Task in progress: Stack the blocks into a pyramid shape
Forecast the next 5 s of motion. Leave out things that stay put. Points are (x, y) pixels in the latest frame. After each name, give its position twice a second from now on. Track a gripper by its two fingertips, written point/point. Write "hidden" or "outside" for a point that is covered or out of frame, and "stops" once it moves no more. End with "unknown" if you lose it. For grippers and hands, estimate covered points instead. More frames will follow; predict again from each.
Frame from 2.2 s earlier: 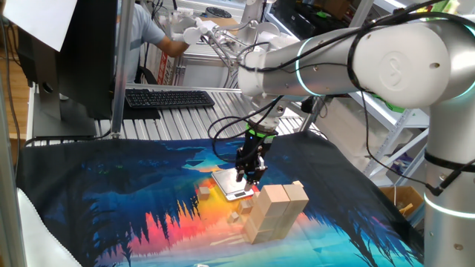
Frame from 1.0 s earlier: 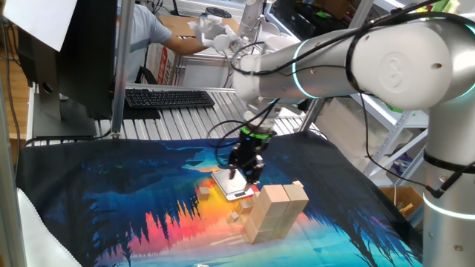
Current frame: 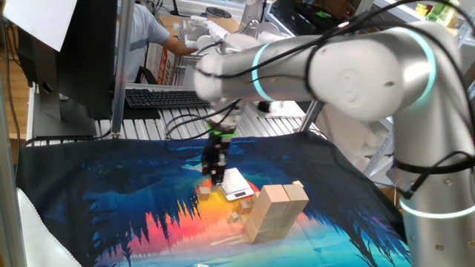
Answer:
small wooden cube: (203, 193) (203, 193) (203, 193) (203, 193) (203, 193) (211, 193) (222, 192) (232, 193) (237, 194) stops
gripper: (206, 176)/(214, 190) (199, 179)/(205, 194) (202, 181)/(209, 197) (201, 186)/(207, 201) (202, 191)/(207, 200) (207, 191)/(210, 196) (217, 190)/(220, 195) (229, 190)/(233, 195) (235, 192)/(239, 197) stops

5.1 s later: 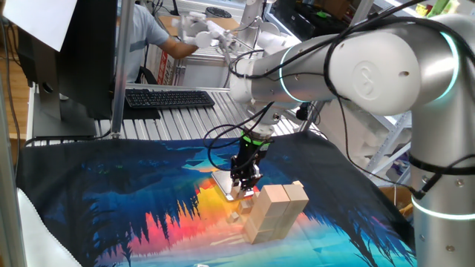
small wooden cube: (237, 192) (236, 192) (237, 192) (241, 193) (246, 196) (249, 197) stops
gripper: (236, 191)/(240, 196) (235, 191)/(239, 195) (237, 191)/(240, 196) (241, 190)/(245, 195) (247, 193)/(251, 198) (248, 194)/(251, 199) stops

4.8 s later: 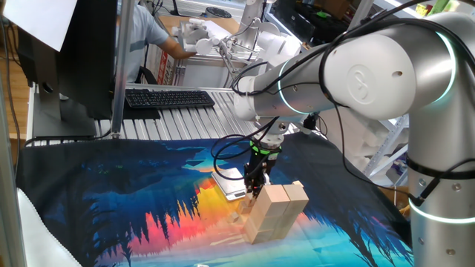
gripper: (249, 197)/(253, 202) (249, 197)/(253, 202) (248, 194)/(254, 202) (249, 187)/(255, 195) (254, 181)/(261, 188) (266, 180)/(274, 187) (276, 176)/(285, 182) (282, 177)/(291, 183) (284, 183)/(293, 189) stops

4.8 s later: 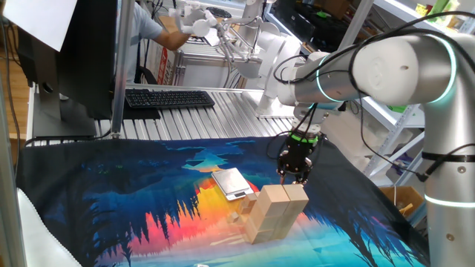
gripper: (283, 184)/(293, 188) (283, 184)/(293, 188) (283, 184)/(293, 188) (286, 182)/(297, 185) (294, 178)/(304, 181) (296, 173)/(305, 178) (294, 174)/(306, 183) (294, 179)/(305, 188) (293, 178)/(303, 188) stops

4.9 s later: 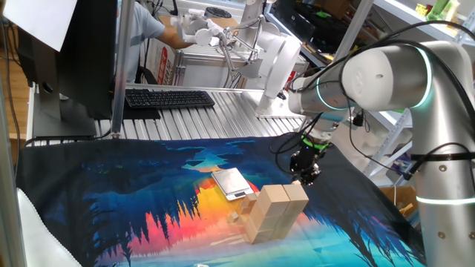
small wooden cube: (295, 186) (294, 185) (292, 182) (289, 181) stops
gripper: (293, 181)/(300, 188) (293, 182)/(298, 187) (291, 180)/(296, 184) (287, 178)/(292, 182) stops

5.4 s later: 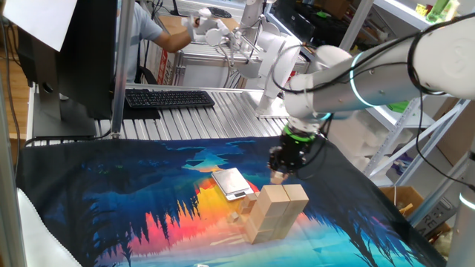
small wooden cube: (277, 177) (269, 175) (259, 177) (255, 181) (255, 185) (255, 185) (259, 187) stops
gripper: (273, 177)/(280, 178) (265, 175)/(273, 176) (255, 177)/(263, 178) (249, 180)/(257, 180) (250, 185)/(258, 185) (249, 185)/(257, 184) (254, 187)/(262, 186) (256, 188)/(264, 188) (253, 190)/(261, 189) stops

